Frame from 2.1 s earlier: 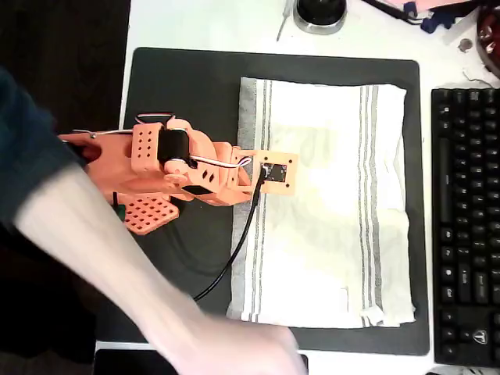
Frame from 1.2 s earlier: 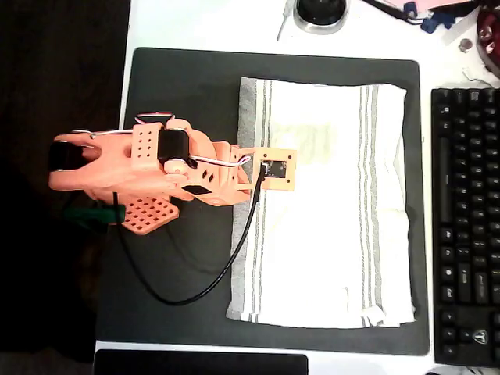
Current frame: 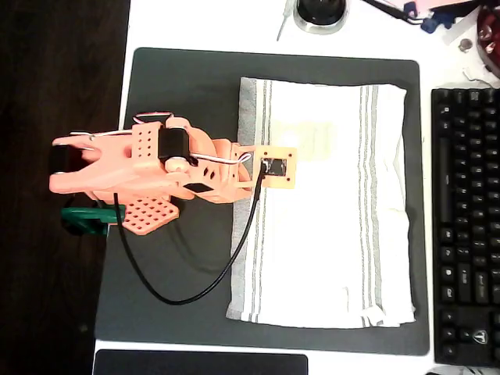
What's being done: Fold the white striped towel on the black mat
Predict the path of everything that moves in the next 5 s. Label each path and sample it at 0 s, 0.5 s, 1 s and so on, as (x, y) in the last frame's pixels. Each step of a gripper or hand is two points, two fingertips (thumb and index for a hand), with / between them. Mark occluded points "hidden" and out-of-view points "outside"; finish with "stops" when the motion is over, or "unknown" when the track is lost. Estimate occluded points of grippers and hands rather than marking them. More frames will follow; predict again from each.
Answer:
white striped towel: (322, 204) (322, 204) (322, 204) (322, 204) (322, 204) (322, 204) (322, 204) (322, 204) (322, 201) (324, 202) (325, 220)
orange robot gripper: (244, 173)/(244, 166) (244, 173)/(244, 165) (260, 145)/(259, 135) (276, 117)/(274, 104) (328, 95)/(325, 68) (328, 95)/(326, 67) (329, 94)/(328, 72) (329, 88)/(328, 79) (333, 77)/(332, 71) (352, 89)/(352, 83) (364, 143)/(365, 137)
human hand: outside outside outside outside (51, 332)/(84, 303) (74, 303)/(108, 277) (81, 294)/(116, 267) (81, 298)/(116, 272) (54, 302)/(91, 270) outside outside

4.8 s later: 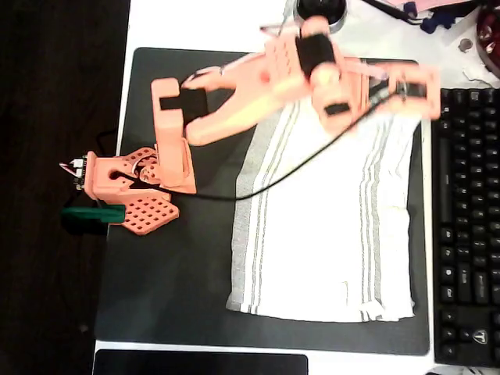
white striped towel: (325, 203) (325, 246) (323, 250) (323, 250) (323, 250) (323, 249) (323, 247) (323, 247) (323, 248) (323, 251) (324, 254)
orange robot gripper: (366, 100)/(366, 94) (361, 209)/(363, 202) (347, 275)/(350, 270) (334, 285)/(340, 276) (325, 293)/(333, 281) (332, 291)/(340, 276) (339, 288)/(347, 270) (338, 285)/(345, 272) (334, 283)/(338, 277) (335, 287)/(338, 280) (336, 290)/(339, 284)

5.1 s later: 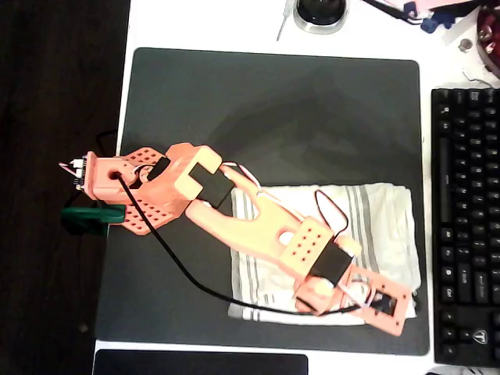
white striped towel: (324, 255) (319, 271) (319, 271) (319, 271) (320, 271) (317, 271) (299, 272) (293, 273) (305, 276) (318, 279) (325, 279)
orange robot gripper: (336, 291)/(339, 284) (322, 305)/(328, 294) (280, 296)/(293, 280) (233, 286)/(251, 272) (237, 279)/(248, 270) (236, 272)/(242, 267) (222, 266)/(228, 261) (233, 262)/(238, 258) (279, 262)/(284, 257) (326, 262)/(331, 257) (361, 260)/(366, 255)

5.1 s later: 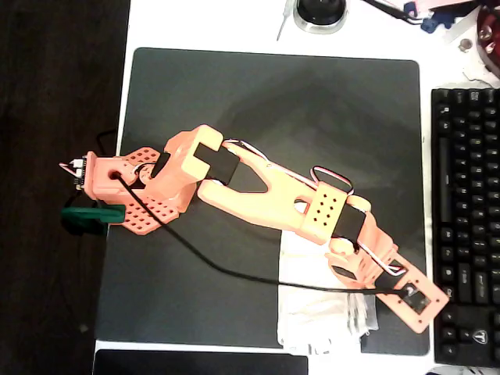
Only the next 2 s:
orange robot gripper: (367, 260)/(373, 255) (358, 254)/(371, 236) (346, 265)/(358, 249) (334, 297)/(344, 286) (336, 277)/(343, 268)

